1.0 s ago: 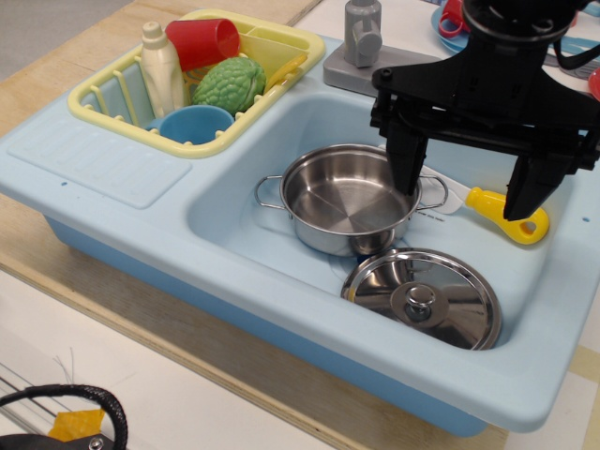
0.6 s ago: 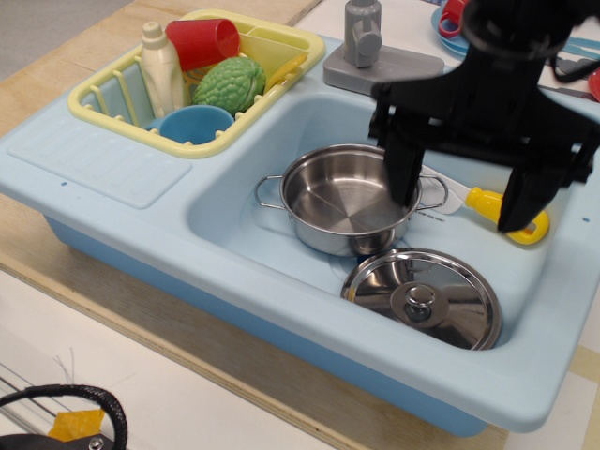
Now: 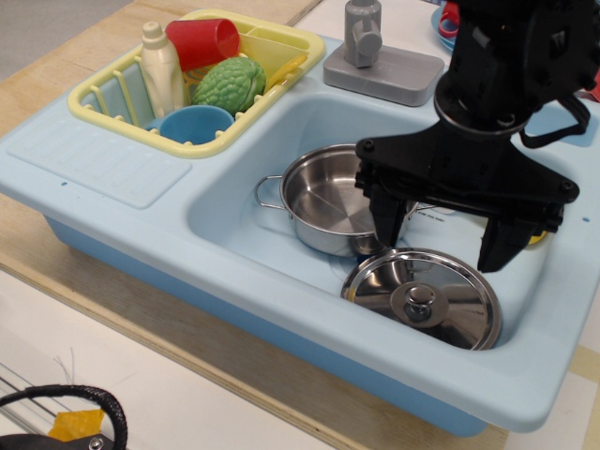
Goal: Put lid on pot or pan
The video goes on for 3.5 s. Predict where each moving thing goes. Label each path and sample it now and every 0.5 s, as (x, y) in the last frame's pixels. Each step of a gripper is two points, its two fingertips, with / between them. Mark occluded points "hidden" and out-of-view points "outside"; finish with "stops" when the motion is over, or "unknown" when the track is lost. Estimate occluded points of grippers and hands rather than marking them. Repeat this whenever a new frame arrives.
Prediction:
steel lid with knob: (421, 302) (421, 302) (421, 302) (421, 302) (409, 302) (428, 279) (431, 259) (393, 226)
steel pot with two handles: (350, 199) (350, 199) (350, 199) (350, 199) (350, 197) (347, 205) (342, 210) (342, 210)
toy knife with yellow handle: (473, 199) (473, 199) (473, 199) (473, 199) (473, 199) (472, 200) (463, 208) (463, 208)
black robot gripper: (387, 246)/(486, 271) (373, 267)/(468, 290) (358, 288)/(450, 308) (378, 303)/(439, 316) (391, 312)/(417, 317) (408, 285)/(441, 293) (412, 260)/(448, 269) (372, 224)/(411, 233)

